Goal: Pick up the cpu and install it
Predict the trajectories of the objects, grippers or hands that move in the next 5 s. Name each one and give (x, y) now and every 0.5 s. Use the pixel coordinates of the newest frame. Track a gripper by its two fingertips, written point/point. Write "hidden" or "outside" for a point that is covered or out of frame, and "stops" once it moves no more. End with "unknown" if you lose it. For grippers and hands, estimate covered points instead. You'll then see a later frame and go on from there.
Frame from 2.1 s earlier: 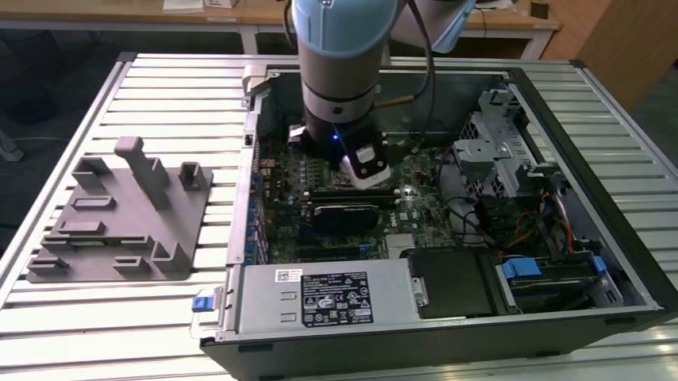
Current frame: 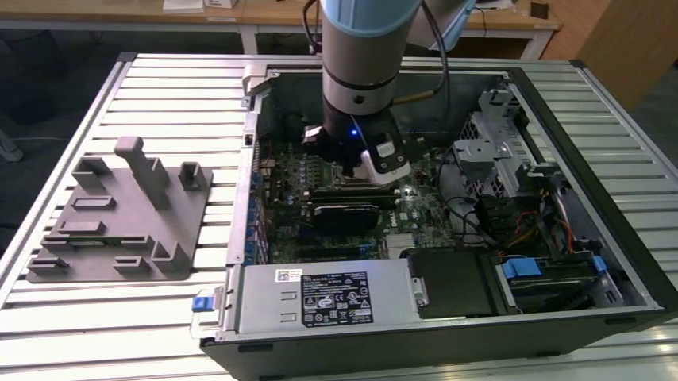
gripper: (347, 171)/(347, 171) (350, 174)/(349, 174) (350, 175)/(349, 175) (349, 176)/(349, 176) (348, 178)/(348, 178) (347, 180)/(346, 180) (345, 182)/(344, 182) stops

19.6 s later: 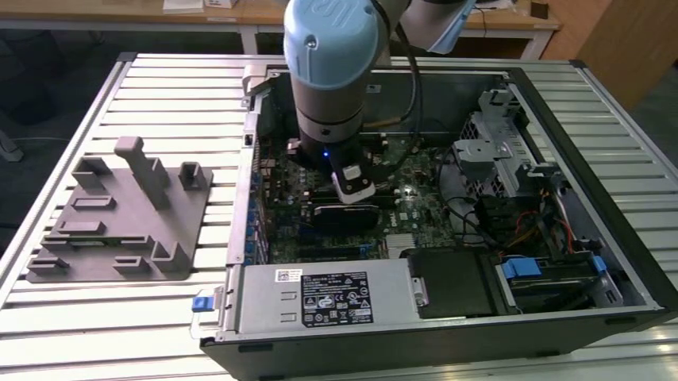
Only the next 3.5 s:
gripper: (330, 176)/(329, 176) (330, 171)/(329, 171) (330, 172)/(330, 172) (332, 176)/(332, 176) (337, 174)/(337, 174) (342, 171)/(342, 170) (346, 168)/(346, 168) (351, 165)/(351, 165)

